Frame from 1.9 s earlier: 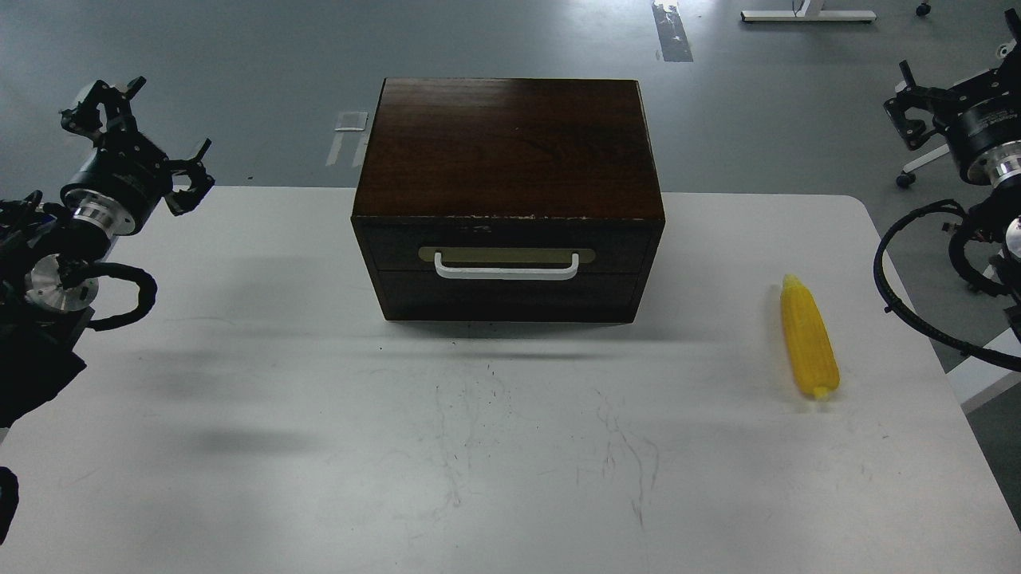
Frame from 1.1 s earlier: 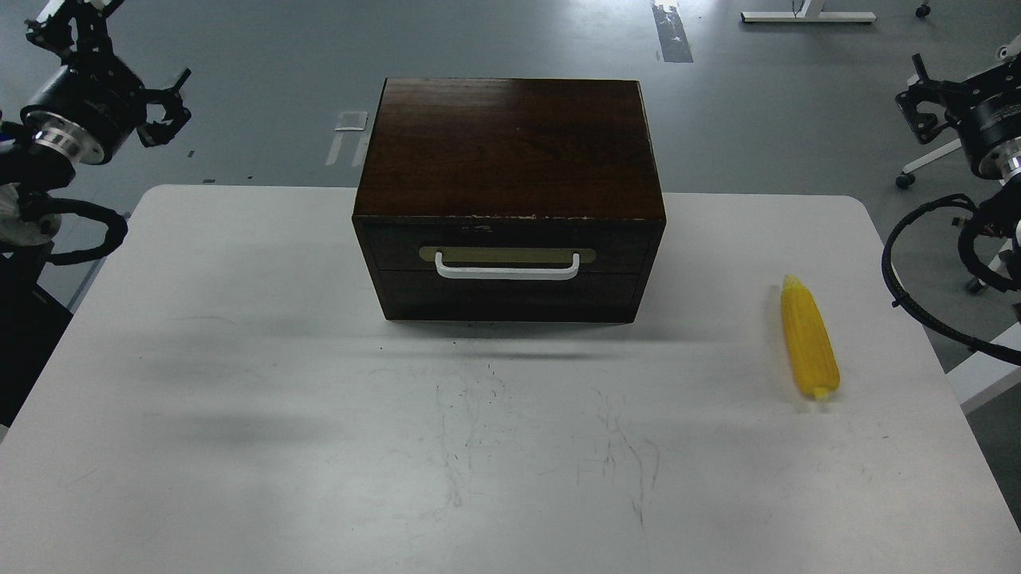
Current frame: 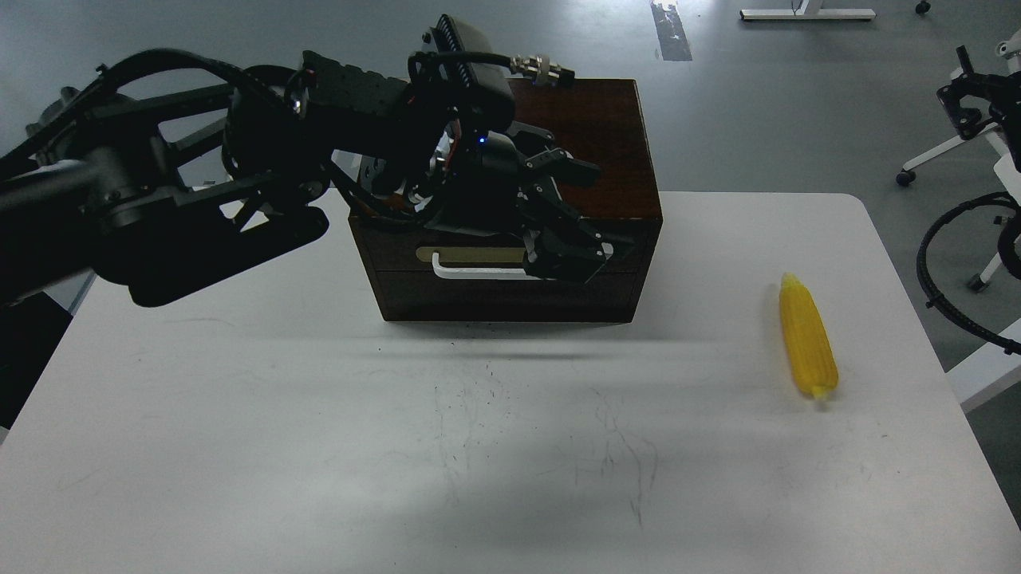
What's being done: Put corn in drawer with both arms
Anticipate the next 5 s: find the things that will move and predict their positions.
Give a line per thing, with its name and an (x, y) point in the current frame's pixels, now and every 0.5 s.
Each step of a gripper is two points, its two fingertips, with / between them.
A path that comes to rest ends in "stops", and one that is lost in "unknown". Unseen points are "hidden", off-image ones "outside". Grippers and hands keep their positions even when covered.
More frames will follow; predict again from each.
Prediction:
dark wooden drawer with white handle: (507, 250) (507, 250) (507, 250) (507, 250) (507, 250) (508, 254) (509, 263) (509, 273) (509, 278) stops
robot's left gripper: (631, 243)/(601, 180) (537, 316)/(530, 253) (511, 308)/(507, 258) (502, 304)/(496, 255) (487, 318)/(482, 270) (495, 315)/(493, 283) (511, 336)/(511, 302) (512, 358)/(514, 323) (527, 380)/(531, 343) (550, 376)/(555, 293) (629, 171)/(583, 158)
robot's right gripper: outside/(968, 47) outside/(980, 49) outside outside outside outside/(1009, 38) outside/(1015, 39) outside/(1014, 41) outside/(1019, 45) outside/(1019, 45) outside/(999, 58)

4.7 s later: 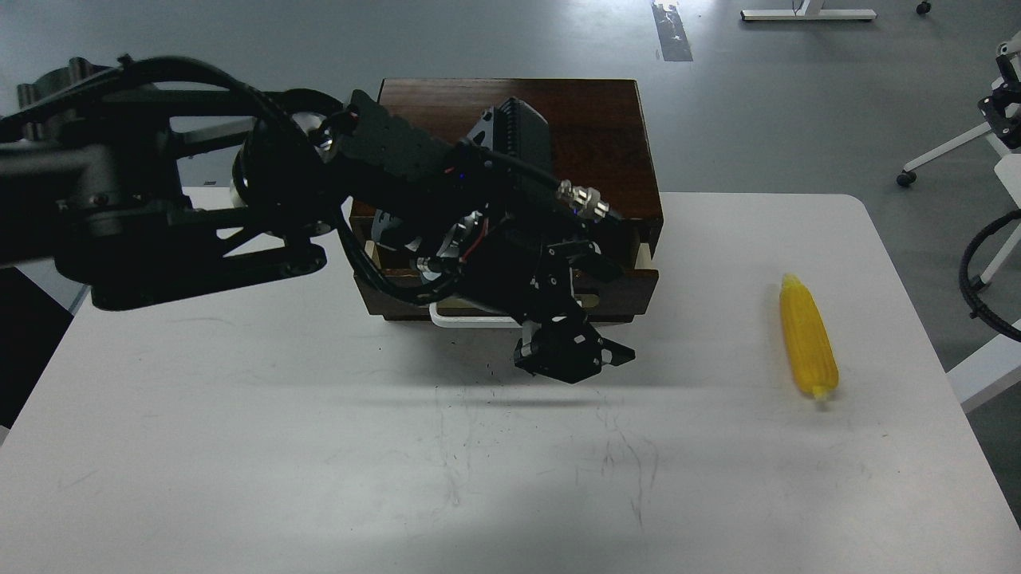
yellow corn cob: (809, 336) (809, 336) (809, 336) (809, 336) (809, 336) (802, 338) (793, 334) (659, 214) (537, 121) (523, 227) (521, 247)
robot's left gripper: (622, 347)/(607, 260) outside/(511, 62) outside outside/(204, 18) outside/(201, 26) outside/(176, 36) outside/(174, 35) outside/(150, 28) outside/(133, 24) outside/(135, 32) outside/(132, 31)
robot's right gripper: outside/(1008, 54) outside/(1006, 50) (921, 7)/(934, 73) (817, 159)/(862, 190) (777, 283)/(831, 295) (764, 312)/(805, 319) (780, 309)/(780, 309) (718, 70)/(718, 70) (488, 122)/(488, 122) (496, 226)/(496, 226) (501, 258)/(502, 217)

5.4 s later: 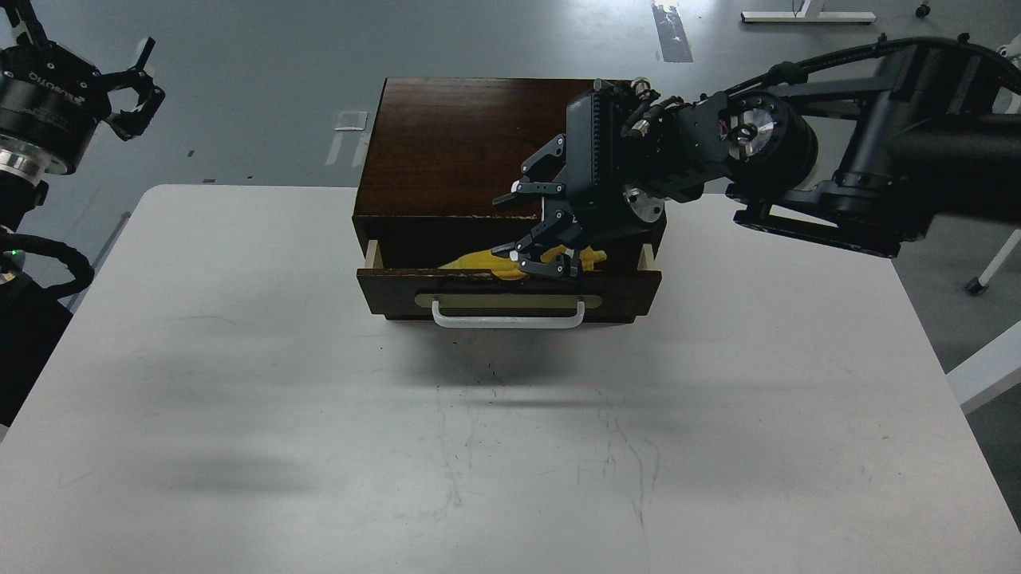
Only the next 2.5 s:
yellow corn cob: (520, 263) (507, 230) hidden (506, 249) (507, 258) (507, 261)
robot's left gripper: outside/(131, 31) outside/(127, 32) outside/(148, 32) outside/(183, 29) outside/(192, 42) (156, 43)/(236, 90)
robot's right gripper: (501, 259)/(503, 212) (498, 186)/(523, 111) outside outside/(816, 21) outside/(871, 4) (955, 33)/(864, 81)

